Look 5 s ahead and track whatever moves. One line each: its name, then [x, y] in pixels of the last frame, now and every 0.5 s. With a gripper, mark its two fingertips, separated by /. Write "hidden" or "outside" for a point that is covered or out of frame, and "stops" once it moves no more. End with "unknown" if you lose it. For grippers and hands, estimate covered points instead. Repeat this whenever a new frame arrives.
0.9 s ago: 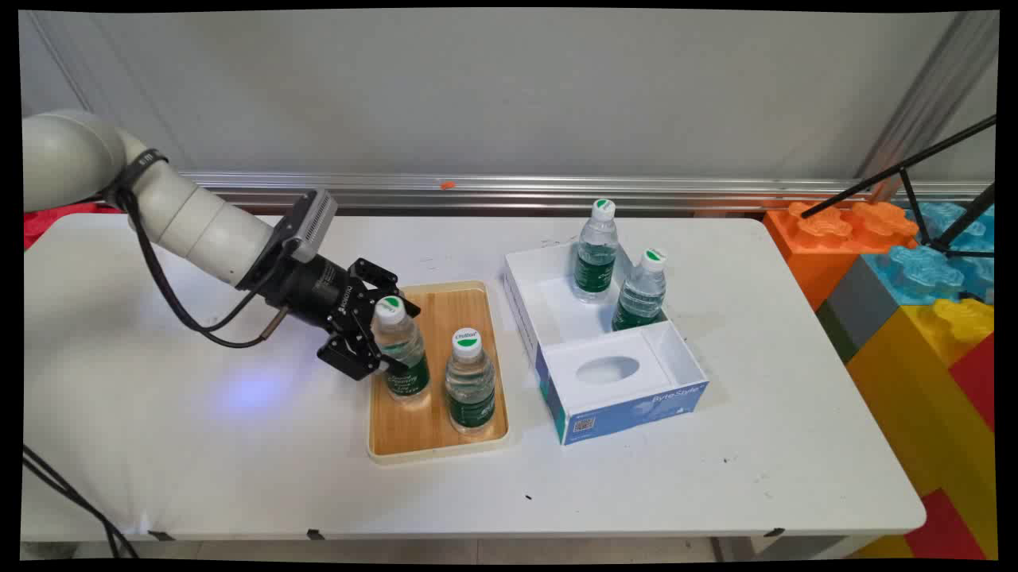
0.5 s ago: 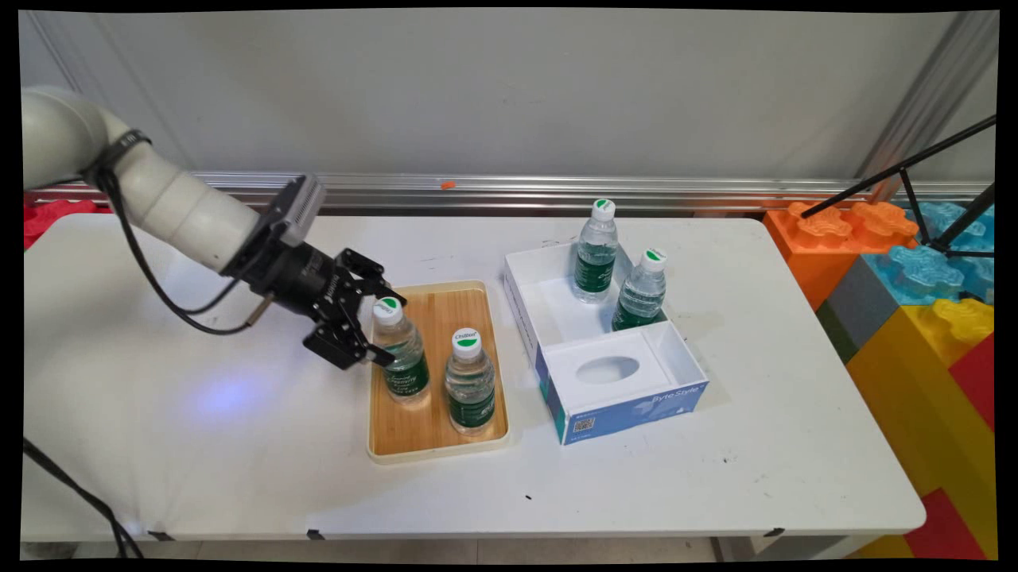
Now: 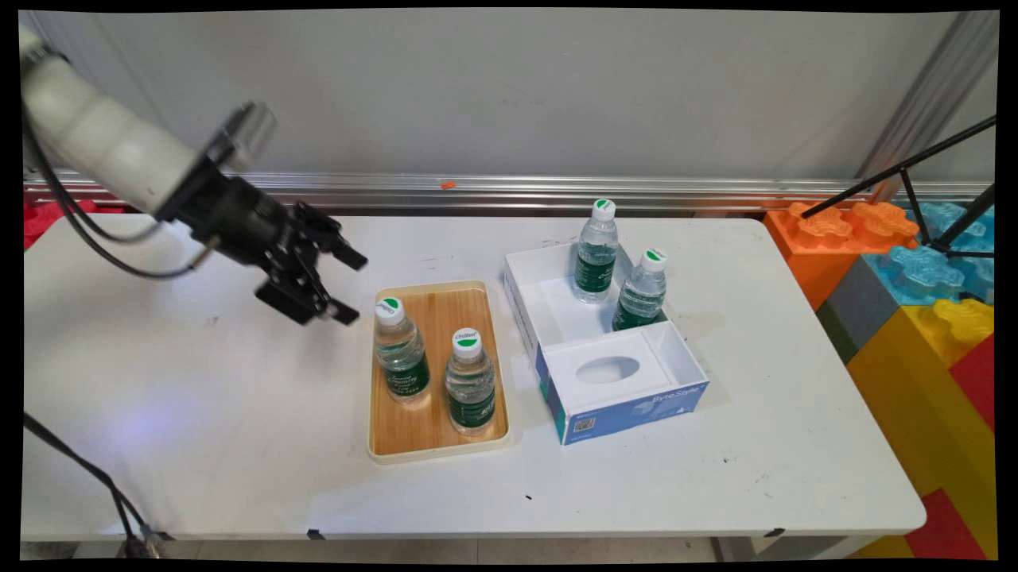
black two-finger gripper: [352, 318]/[361, 262] [378, 260]/[379, 208] [467, 254]/[449, 202] [540, 262]/[508, 216] [573, 284]/[545, 238] [604, 306]/[580, 259] [629, 319]/[606, 270] [648, 323]/[626, 274] [659, 322]/[637, 275] [660, 314]/[642, 281] [657, 309]/[644, 284]

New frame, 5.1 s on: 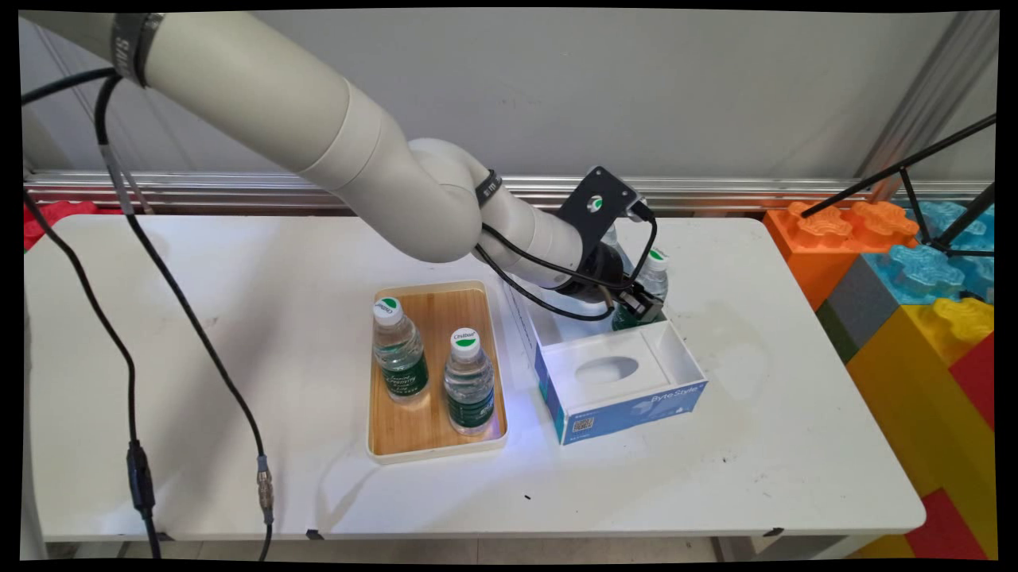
water bottle with green label: [641, 299] [638, 288] [643, 269] [618, 247] [593, 224] [562, 203] [518, 208] [488, 241] [472, 270] [467, 282] [464, 287]
black two-finger gripper: [657, 308]/[644, 284] [654, 296]/[641, 273] [658, 277]/[646, 253] [634, 253]/[620, 229] [610, 229]/[595, 206] [578, 205]/[563, 183] [527, 210]/[521, 185] [492, 244]/[488, 217] [473, 274]/[474, 247] [467, 285]/[468, 258] [464, 289]/[465, 262]

